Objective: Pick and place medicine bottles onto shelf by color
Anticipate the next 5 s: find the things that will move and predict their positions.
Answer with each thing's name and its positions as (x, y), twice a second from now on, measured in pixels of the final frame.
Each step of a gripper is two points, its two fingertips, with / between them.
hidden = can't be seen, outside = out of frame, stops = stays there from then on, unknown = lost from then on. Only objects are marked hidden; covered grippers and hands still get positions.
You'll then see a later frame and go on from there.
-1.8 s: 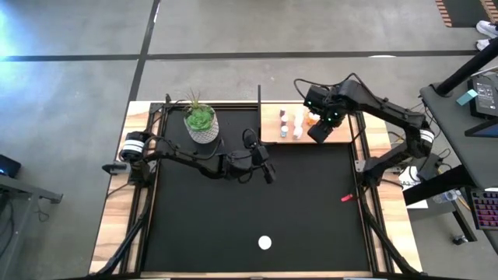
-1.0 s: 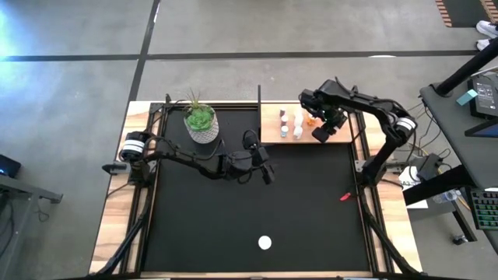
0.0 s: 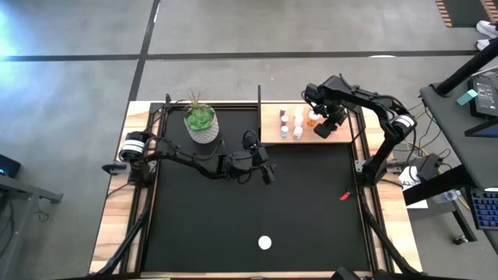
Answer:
orange bottle with white cap: (265, 243) (265, 243) (265, 243) (265, 243) (265, 243) (265, 243) (265, 243) (265, 241) (268, 237) (272, 231) (287, 191)
left gripper: (276, 143)/(278, 164) (276, 143)/(278, 164) (275, 154)/(277, 174) (274, 168)/(276, 187) (263, 190)/(267, 209) (253, 217)/(253, 235) (255, 231)/(251, 249) (264, 235)/(261, 251) (270, 230)/(269, 244) (275, 226)/(275, 238) (289, 187)/(289, 198)
right gripper: (311, 114)/(317, 123) (312, 112)/(318, 125) (311, 111)/(317, 126) (310, 110)/(315, 127) (307, 123)/(312, 141) (301, 171)/(302, 189) (295, 202)/(295, 218) (291, 206)/(290, 224) (291, 207)/(289, 224) (291, 207)/(289, 224) (297, 195)/(296, 214)

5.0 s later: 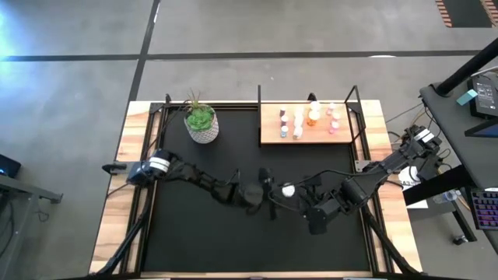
orange bottle with white cap: (287, 191) (289, 171) (286, 168) stops
left gripper: (289, 187)/(289, 198) (289, 168)/(291, 178) (287, 164)/(289, 175) (286, 162)/(287, 174) (283, 158)/(285, 177) (266, 168)/(269, 187) (250, 179)/(254, 193) (244, 180)/(248, 194) stops
right gripper: (297, 195)/(296, 214) (298, 180)/(297, 200) (293, 166)/(293, 185) (291, 161)/(291, 178) (291, 160)/(291, 177) (288, 159)/(291, 176) (284, 159)/(289, 175) (282, 160)/(287, 175) (281, 161)/(286, 174) (282, 162)/(286, 172) (284, 159)/(288, 169)

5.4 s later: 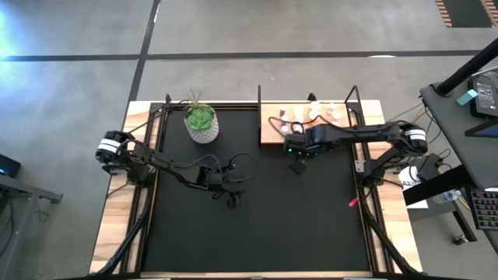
left gripper: (244, 180)/(247, 194) (244, 180)/(247, 194) (244, 180)/(247, 194) (244, 180)/(247, 194) (244, 180)/(247, 194) (244, 180)/(247, 194) (244, 180)/(247, 194) (244, 180)/(247, 194) (242, 175)/(246, 192) (227, 159)/(230, 178) (216, 152)/(219, 170)
right gripper: (295, 150)/(300, 160) (303, 131)/(308, 141) (307, 124)/(312, 134) (308, 125)/(313, 134) (309, 125)/(313, 135) (309, 125)/(314, 135) (309, 125)/(314, 135) (308, 123)/(315, 136) (306, 120)/(314, 135) (303, 119)/(308, 137) (296, 133)/(298, 150)

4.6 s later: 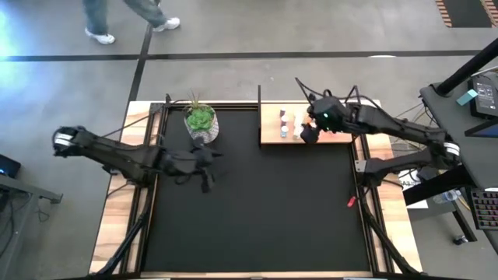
left gripper: (223, 155)/(226, 174) (214, 151)/(217, 169) (210, 152)/(213, 169) (209, 154)/(212, 171) (209, 154)/(212, 171) (207, 153)/(211, 171) (202, 146)/(207, 164) (197, 140)/(204, 159) (196, 139)/(203, 157) (198, 142)/(203, 160) (202, 147)/(204, 166)
right gripper: (303, 119)/(307, 137) (294, 136)/(296, 154) (291, 160)/(291, 177) (294, 170)/(293, 186) (300, 168)/(299, 183) (305, 165)/(305, 181) (308, 163)/(307, 177) stops

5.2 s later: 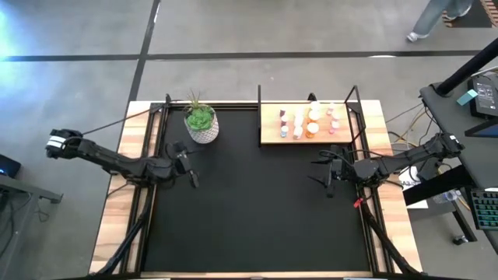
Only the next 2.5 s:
left gripper: (203, 149)/(205, 169) (204, 157)/(206, 172) (204, 164)/(208, 176) stops

